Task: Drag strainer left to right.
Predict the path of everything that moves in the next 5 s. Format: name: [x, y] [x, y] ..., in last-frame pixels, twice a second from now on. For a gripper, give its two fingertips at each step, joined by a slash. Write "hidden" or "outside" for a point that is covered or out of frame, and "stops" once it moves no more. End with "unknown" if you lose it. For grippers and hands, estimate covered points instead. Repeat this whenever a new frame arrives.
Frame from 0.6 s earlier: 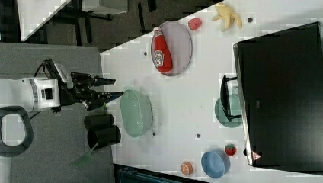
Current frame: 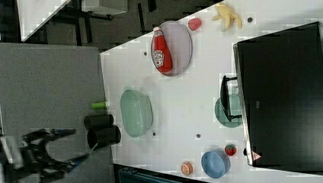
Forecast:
green oval strainer: [136, 113] [136, 113] [136, 113] [136, 113] [137, 113] [137, 114] [140, 113] [147, 110] [164, 106] [174, 105] [184, 105]
black robot gripper: [76, 131]/[89, 155] [91, 126]/[100, 148] [106, 121]/[111, 142] [124, 116]/[126, 136] [137, 114]/[139, 131] [140, 111]/[142, 128] [144, 109]/[146, 126] [151, 106]/[154, 124] [169, 100]/[172, 119] [181, 98]/[184, 119] [193, 97]/[196, 119]

